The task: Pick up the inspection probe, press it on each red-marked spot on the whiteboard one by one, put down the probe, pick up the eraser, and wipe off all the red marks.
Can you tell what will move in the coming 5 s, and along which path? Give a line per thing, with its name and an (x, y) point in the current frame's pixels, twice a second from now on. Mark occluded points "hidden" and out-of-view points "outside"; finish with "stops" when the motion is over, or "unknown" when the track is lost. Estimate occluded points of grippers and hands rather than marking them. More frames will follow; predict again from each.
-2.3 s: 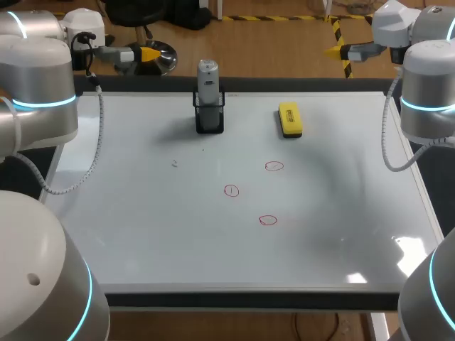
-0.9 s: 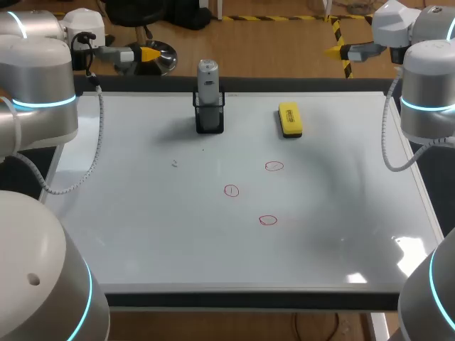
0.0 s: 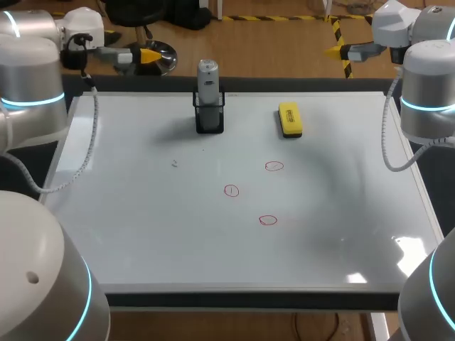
robot's left gripper: (138, 44) (142, 47) (147, 53) (159, 60) (167, 64) (168, 63) (178, 69) (196, 74) (208, 81) (217, 86) (219, 86)

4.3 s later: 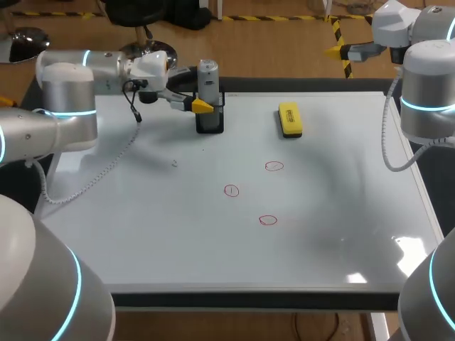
grey inspection probe: (208, 95) (208, 95) (208, 95) (208, 96) (208, 93) (207, 88) (206, 82) (206, 71) (204, 59) (199, 54) (189, 61)
robot's left gripper: (215, 86) (217, 85) (220, 87) (219, 86) (219, 85) (216, 82) (216, 73) (217, 61) (215, 48) (209, 41) (199, 49)

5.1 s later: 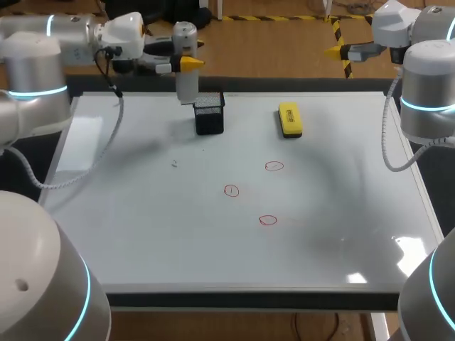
grey inspection probe: (186, 63) (180, 78) (174, 94) (175, 105) (175, 116) stops
robot's left gripper: (197, 51) (189, 66) (185, 83) (185, 95) (185, 104) stops
robot's right gripper: (347, 36) (347, 36) (347, 36) (347, 36) (347, 36) (347, 36) (347, 36) (336, 38) (318, 26) (305, 28) (300, 42)

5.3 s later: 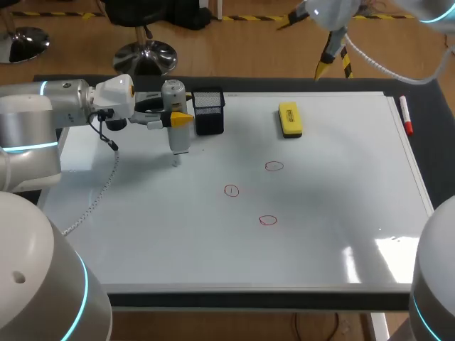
robot's right gripper: (298, 54) (294, 65) (294, 76) (296, 85) (297, 88) (290, 87) (284, 95) (278, 107) (288, 111) stops

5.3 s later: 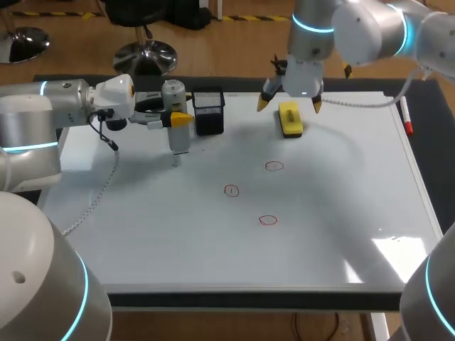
yellow whiteboard eraser: (290, 120) (290, 120) (290, 120) (290, 120) (290, 120) (292, 120) (293, 120) (291, 118) (290, 113) stops
robot's right gripper: (289, 112) (287, 117) (289, 118) (290, 121) (291, 121) (292, 121) (294, 120) (290, 118) (289, 114) (287, 107) (288, 111)

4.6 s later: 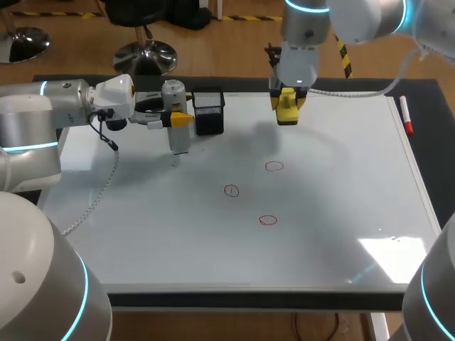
grey inspection probe: (176, 117) (176, 117) (176, 117) (176, 117) (176, 117) (176, 117) (176, 117) (176, 116) (184, 116) (198, 120) (212, 129)
yellow whiteboard eraser: (287, 107) (290, 112) (303, 116) (316, 121) (321, 122) stops
robot's left gripper: (186, 105) (186, 105) (186, 105) (186, 105) (186, 105) (186, 105) (186, 105) (186, 105) (194, 105) (208, 109) (223, 118)
robot's right gripper: (287, 106) (290, 111) (299, 113) (315, 120) (322, 122) stops

